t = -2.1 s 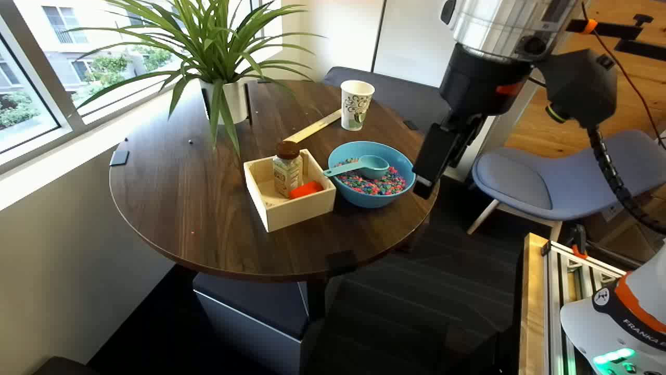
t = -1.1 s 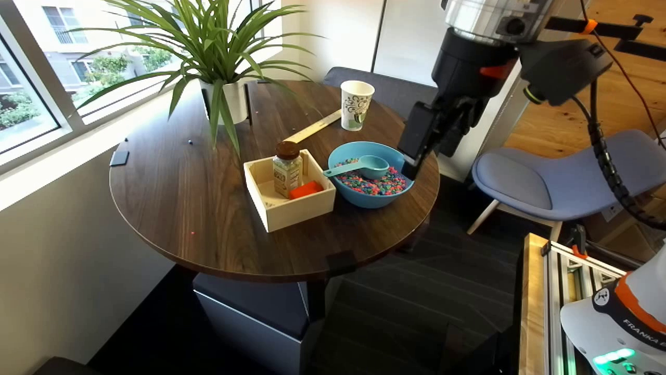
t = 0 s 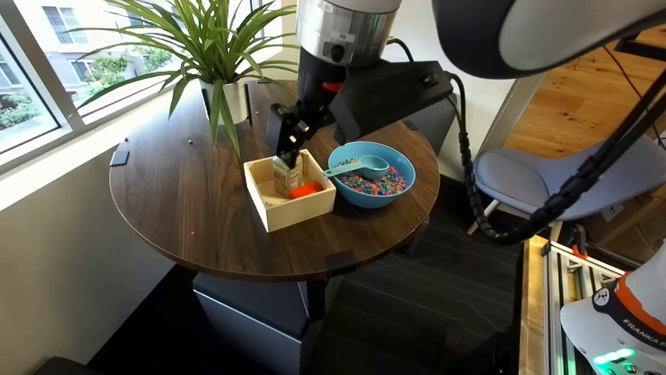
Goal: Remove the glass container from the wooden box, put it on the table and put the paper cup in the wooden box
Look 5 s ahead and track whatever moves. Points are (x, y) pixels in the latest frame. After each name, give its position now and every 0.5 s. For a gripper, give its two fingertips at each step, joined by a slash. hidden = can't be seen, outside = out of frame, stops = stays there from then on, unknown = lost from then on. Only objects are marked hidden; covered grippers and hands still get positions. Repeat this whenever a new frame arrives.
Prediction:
glass spice jar with brown lid: (288, 170) (288, 170) (287, 169) (285, 169) (285, 169) (293, 148) (305, 119) (319, 94) (368, 110) (417, 126) (413, 128)
gripper: (336, 140)/(291, 161) (320, 139)/(280, 164) (295, 143)/(258, 164) (296, 135)/(260, 157) (297, 138)/(264, 159) (296, 155)/(273, 171) (292, 156)/(277, 167) (333, 76)/(313, 81) (400, 67)/(381, 70) (429, 123)/(410, 125) (422, 136)/(403, 133)

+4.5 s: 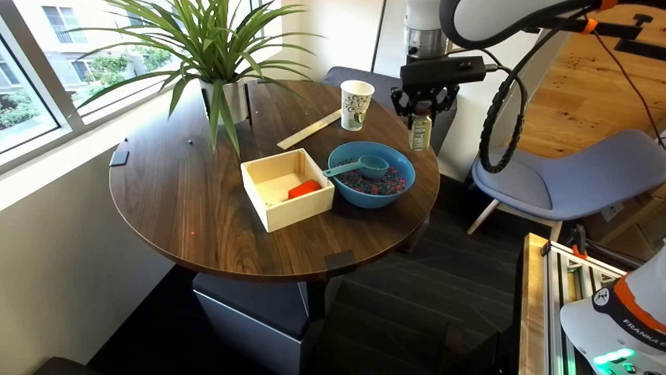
glass spice jar with brown lid: (420, 127) (413, 129) (405, 130) (399, 131) stops
white patterned paper cup: (355, 105) (355, 105) (355, 105) (355, 105) (355, 105) (355, 105) (354, 105) (353, 102) (352, 100) (353, 47) (351, 27)
gripper: (430, 125)/(411, 127) (420, 135)/(402, 132) (413, 133)/(392, 125) (426, 118)/(392, 107) (442, 72)/(405, 58) (415, 82)/(379, 70) (391, 95)/(360, 83) (377, 103)/(359, 95) (366, 100)/(364, 99) (372, 42)/(370, 41) (378, 24)/(376, 23)

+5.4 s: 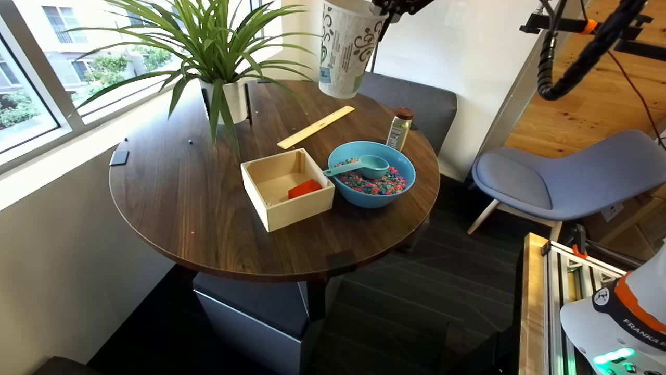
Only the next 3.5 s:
white patterned paper cup: (348, 46) (314, 97) (302, 147) (287, 157) (276, 164) (269, 167) stops
gripper: (376, 37)/(374, 37) (340, 90)/(338, 89) (328, 136)/(326, 137) (303, 146)/(301, 146) (302, 156)/(301, 156) (314, 159)/(288, 159) (326, 154)/(276, 153) (317, 101)/(262, 82)

